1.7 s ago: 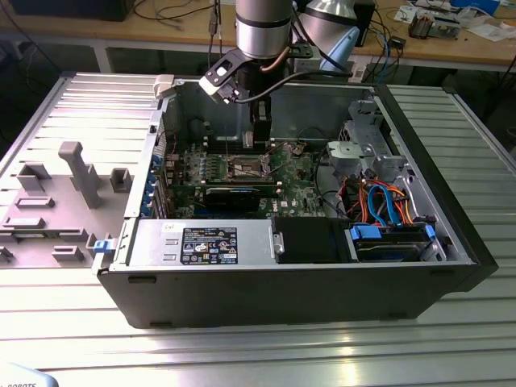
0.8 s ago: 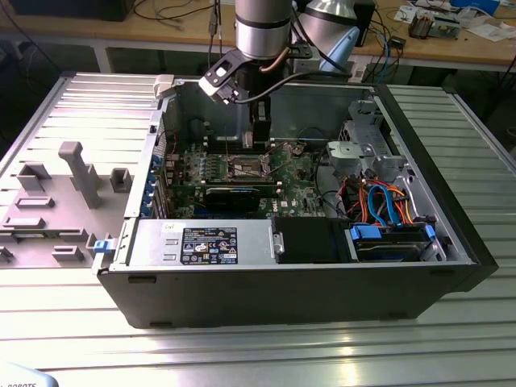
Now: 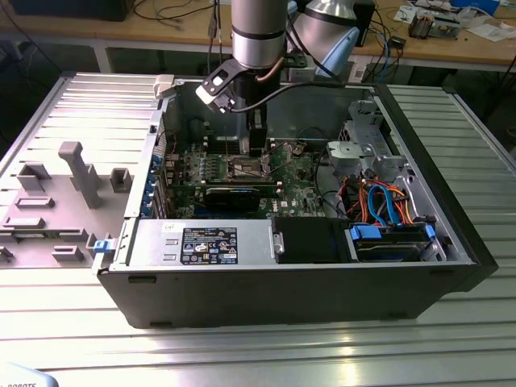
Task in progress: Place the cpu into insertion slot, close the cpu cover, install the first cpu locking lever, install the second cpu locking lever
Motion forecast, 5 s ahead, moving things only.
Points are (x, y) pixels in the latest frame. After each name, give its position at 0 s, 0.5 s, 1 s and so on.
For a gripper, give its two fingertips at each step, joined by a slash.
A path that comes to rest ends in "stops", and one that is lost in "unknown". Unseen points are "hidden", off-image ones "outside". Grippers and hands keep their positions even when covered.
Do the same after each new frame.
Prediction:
silver square CPU chip: (252, 145) (251, 146) (251, 148) (251, 149) (251, 150) (250, 153) (249, 156) (248, 158) (247, 161) stops
gripper: (255, 156)/(254, 140) (254, 159)/(253, 144) (254, 160)/(253, 144) (254, 160)/(253, 144) (254, 160)/(252, 144) (253, 163)/(252, 147) (252, 168)/(251, 152) (250, 170)/(249, 154) (249, 171)/(249, 156) (249, 174)/(248, 158) (249, 176)/(248, 160)

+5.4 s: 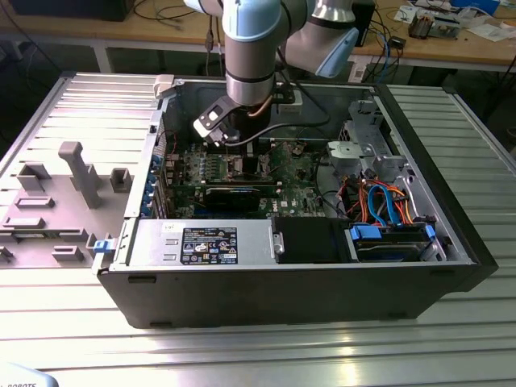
gripper: (248, 176)/(248, 161) (248, 177)/(247, 161) (248, 177)/(247, 161) (248, 177)/(247, 161) (248, 177)/(247, 160) (248, 176)/(247, 159) (248, 176)/(247, 159) (248, 177)/(248, 159) (248, 176)/(248, 159) (249, 170)/(248, 155) (248, 163)/(248, 159)

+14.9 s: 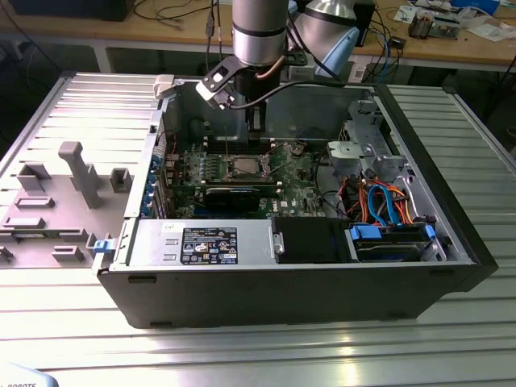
gripper: (253, 146)/(253, 145) (254, 146)/(254, 145) (254, 146)/(254, 145) (254, 146)/(254, 145) (256, 146)/(256, 145) (259, 146)/(259, 145) (261, 146)/(261, 145) (264, 146)/(264, 145) (266, 146)/(266, 146) stops

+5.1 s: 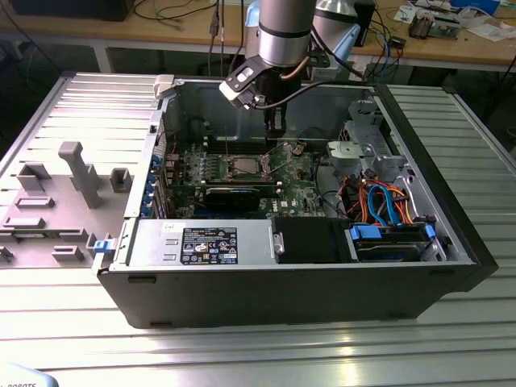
gripper: (270, 146)/(270, 146) (272, 146)/(272, 146) (277, 146)/(277, 146) (283, 146)/(283, 146) (285, 146)/(285, 146) (285, 146)/(285, 146) (285, 146)/(285, 146) (286, 146)/(286, 146) (289, 146)/(289, 146) stops

